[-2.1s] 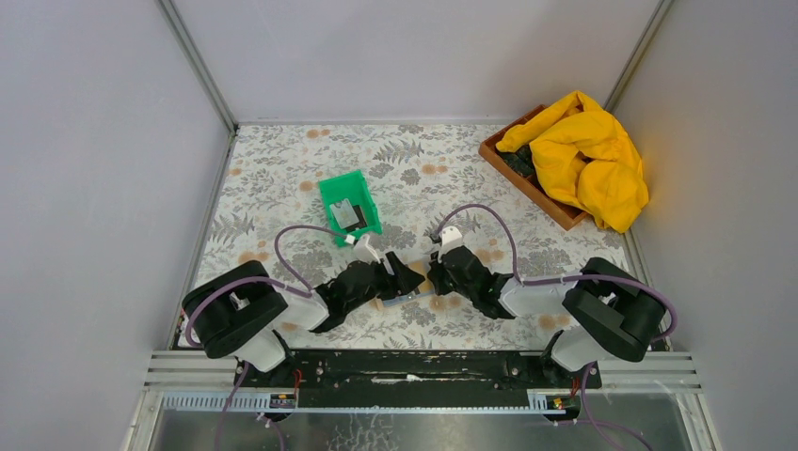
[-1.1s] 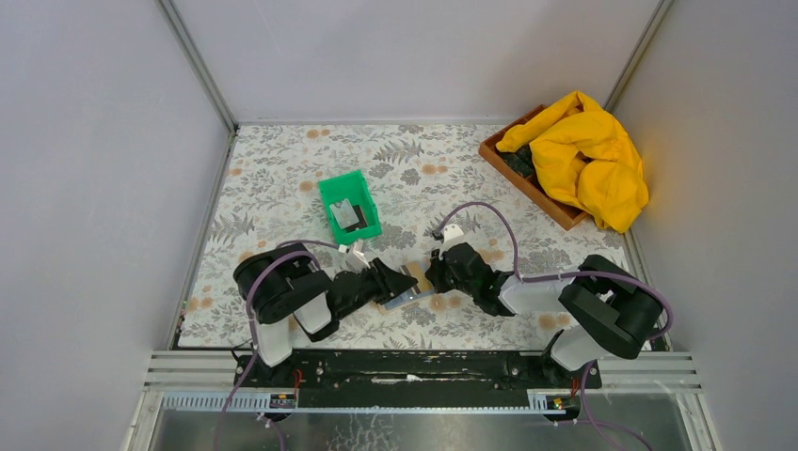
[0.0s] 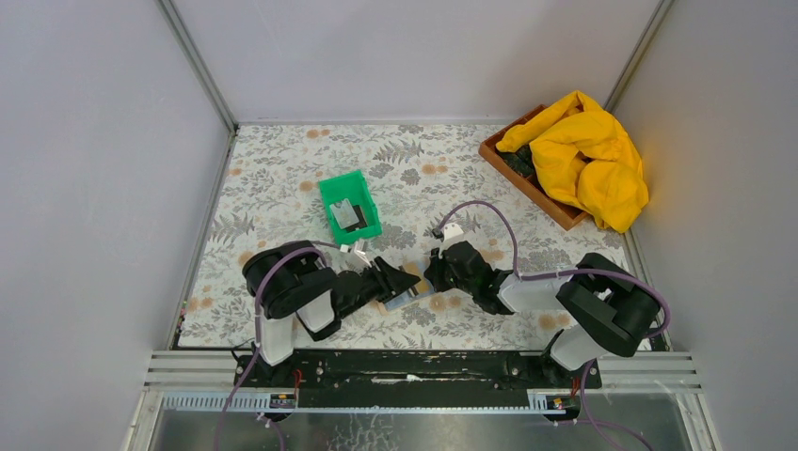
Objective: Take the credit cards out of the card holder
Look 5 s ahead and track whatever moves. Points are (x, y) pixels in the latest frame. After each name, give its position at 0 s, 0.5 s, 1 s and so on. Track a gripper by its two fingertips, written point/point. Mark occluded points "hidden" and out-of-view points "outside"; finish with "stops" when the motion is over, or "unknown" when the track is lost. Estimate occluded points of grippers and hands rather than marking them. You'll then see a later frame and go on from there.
gold credit card: (415, 279) (413, 279) (410, 280) (407, 280) (404, 279) (396, 272) (378, 259) (351, 213) (356, 196) (355, 201) (354, 206)
robot's left gripper: (413, 277)/(418, 274) (406, 279)/(409, 277) (405, 280)/(405, 279) (401, 280)/(401, 280) (396, 281)/(396, 281) (396, 271)/(396, 271) (376, 265)/(376, 265) (345, 214)/(345, 214) (353, 197)/(353, 197) (351, 203)/(351, 203) (346, 204)/(346, 204)

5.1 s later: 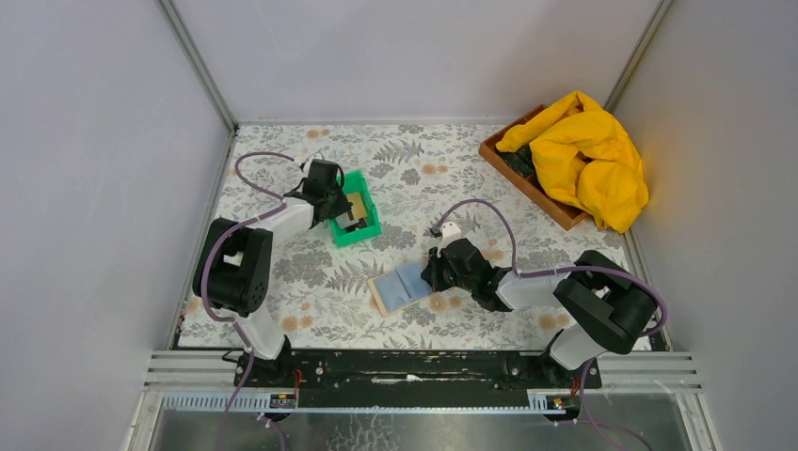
robot's left gripper: (343, 206)/(345, 204) (342, 204)/(346, 201) (363, 213)/(364, 212) (359, 209)/(361, 208) (355, 203)/(356, 202) (356, 203)/(357, 202) (370, 263)/(375, 262) (360, 240)/(375, 235) stops
robot's right gripper: (423, 274)/(423, 274) (423, 274)/(423, 274) (423, 274)/(423, 274) (423, 275)/(423, 275) (421, 275)/(421, 275) (432, 278)/(432, 278) (426, 282)/(440, 273) (395, 289)/(408, 276) (393, 300)/(408, 283) (387, 307)/(402, 287) (387, 309)/(401, 289)

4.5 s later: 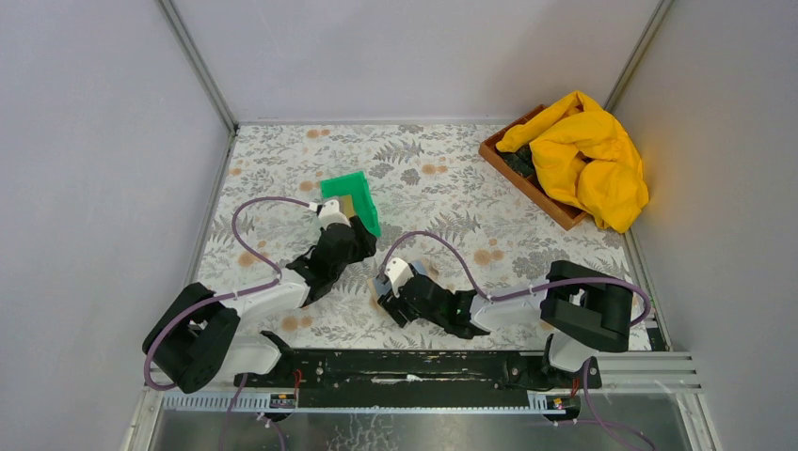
blue card holder: (404, 284) (406, 284) (408, 284) (409, 284) (408, 283) (409, 281) (412, 280) (414, 278) (419, 278) (423, 278) (426, 278)
robot's left gripper: (360, 240)/(375, 236) (359, 242)/(375, 238) (360, 242)/(376, 238) (361, 243)/(377, 239) (364, 243)/(380, 239) (389, 263)/(401, 263) (396, 286)/(396, 286) (410, 280)/(410, 280) (420, 277)/(420, 277) (437, 282)/(437, 282) (450, 289)/(450, 289)
robot's right gripper: (387, 306)/(402, 287) (387, 309)/(401, 289) (383, 308)/(395, 291) (387, 298)/(387, 298) (395, 292)/(395, 292) (410, 282)/(410, 282) (412, 285)/(412, 285) (412, 284)/(412, 284) (425, 273)/(437, 267) (441, 261)/(454, 257) (443, 261)/(455, 258)

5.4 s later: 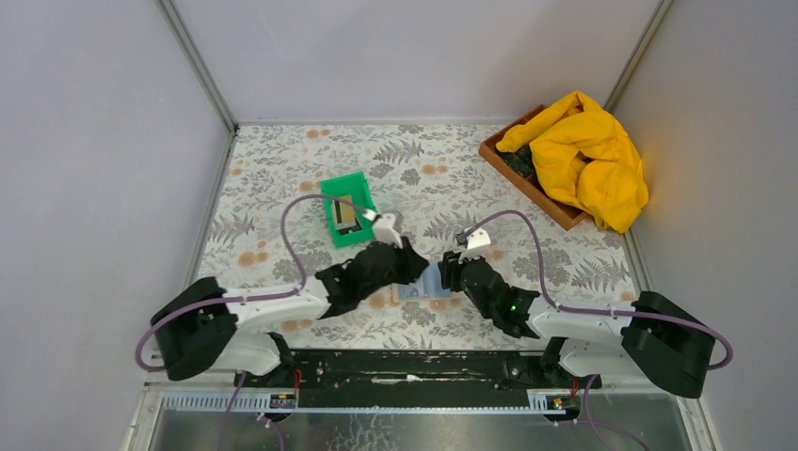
blue card holder: (423, 282) (423, 281) (424, 278) (426, 277) (427, 276) (430, 275) (431, 275) stops
robot's left gripper: (424, 261)/(427, 261) (385, 273)/(387, 273) (364, 274)/(371, 273) (361, 275)/(368, 273) (360, 275)/(367, 274) (360, 277)/(367, 275) (359, 277)/(366, 275) (361, 277)/(368, 276) (395, 277)/(401, 276) (409, 267)/(417, 265) (411, 272)/(419, 271)
robot's right gripper: (439, 263)/(454, 258) (405, 285)/(420, 274) (399, 292)/(411, 282) (405, 286)/(405, 286) (410, 282)/(410, 282) (405, 288)/(424, 274) (411, 287)/(414, 284) (415, 281)/(415, 281) (432, 266)/(432, 266) (445, 265)/(445, 265) (443, 268)/(443, 268)

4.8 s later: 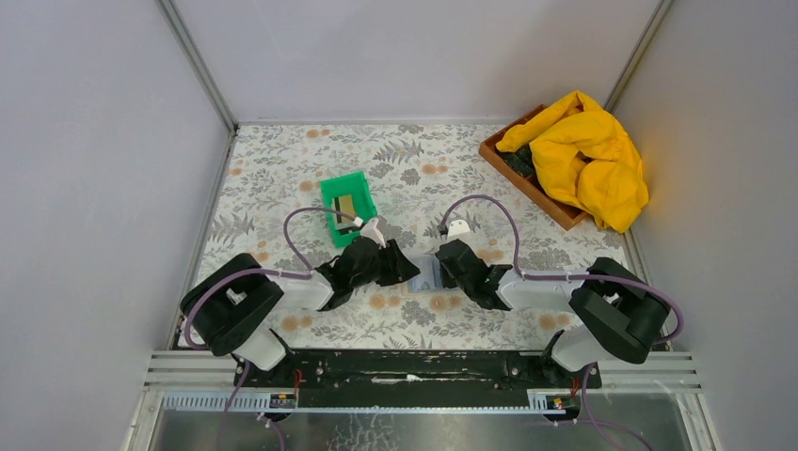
robot's left gripper: (411, 270)/(419, 269) (410, 271)/(418, 270) (418, 271)/(426, 270) (427, 272)/(434, 271) (436, 263)/(443, 262) (446, 262)/(454, 261) (436, 267)/(447, 266) (436, 267)/(446, 265) (439, 263)/(449, 261) (443, 262)/(443, 262) (438, 259)/(438, 259)
robot's right gripper: (444, 268)/(444, 268) (443, 269)/(443, 269) (444, 268)/(444, 268) (442, 269)/(442, 269) (446, 266)/(446, 266) (473, 254)/(473, 254) (465, 261)/(466, 261) (466, 265)/(466, 265) stops

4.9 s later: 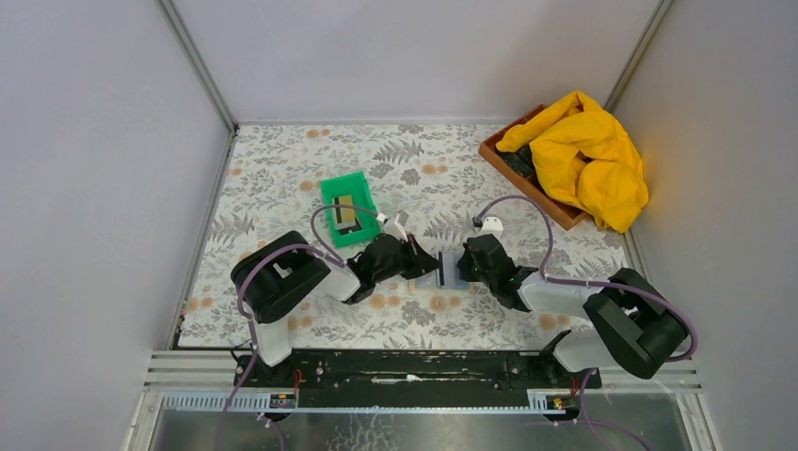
silver credit card: (448, 268) (427, 254) (407, 247) (405, 254) (408, 254) (398, 232) (386, 213) (362, 211) (349, 211) (351, 214) (353, 216)
robot's left gripper: (439, 260)/(439, 260) (424, 252)/(424, 252) (397, 232)/(397, 232) (399, 249)/(399, 249) (402, 252)/(402, 252) (399, 250)/(399, 251) (367, 253)/(371, 255) (342, 256)/(350, 256) stops
robot's right gripper: (460, 263)/(460, 263) (459, 263)/(459, 263) (452, 265)/(452, 265) (426, 271)/(432, 264) (418, 266)/(421, 260) (419, 263)/(419, 263) (390, 211)/(390, 211) (362, 210)/(362, 210) (350, 210)/(350, 210) (347, 210)/(347, 210) (347, 214)/(355, 212)

